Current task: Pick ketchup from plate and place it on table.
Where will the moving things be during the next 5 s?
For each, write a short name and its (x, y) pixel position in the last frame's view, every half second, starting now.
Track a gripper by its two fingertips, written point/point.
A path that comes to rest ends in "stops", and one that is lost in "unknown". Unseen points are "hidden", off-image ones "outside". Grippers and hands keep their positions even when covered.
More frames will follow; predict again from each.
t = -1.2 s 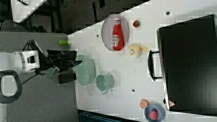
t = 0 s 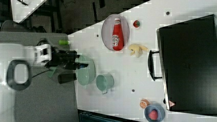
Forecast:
red ketchup bottle: (118, 36) (118, 36) (118, 36) (118, 36) (118, 35) (117, 34) (110, 30) (96, 32) (92, 38) (109, 53) (125, 64)
black robot gripper: (88, 65)/(80, 56) (101, 52)/(95, 49) (112, 43)/(106, 43) (118, 40)/(111, 41) (121, 40)/(114, 40) (123, 40)/(114, 40) (116, 36)/(107, 37) (103, 40)/(93, 41) (99, 47)/(89, 48) (114, 62)/(104, 60) (129, 73)/(118, 70)

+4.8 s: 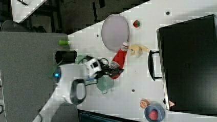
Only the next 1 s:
red ketchup bottle: (119, 61) (131, 68) (139, 74)
black robot gripper: (123, 71)/(113, 68) (128, 72)/(117, 68) (115, 68)/(104, 61)

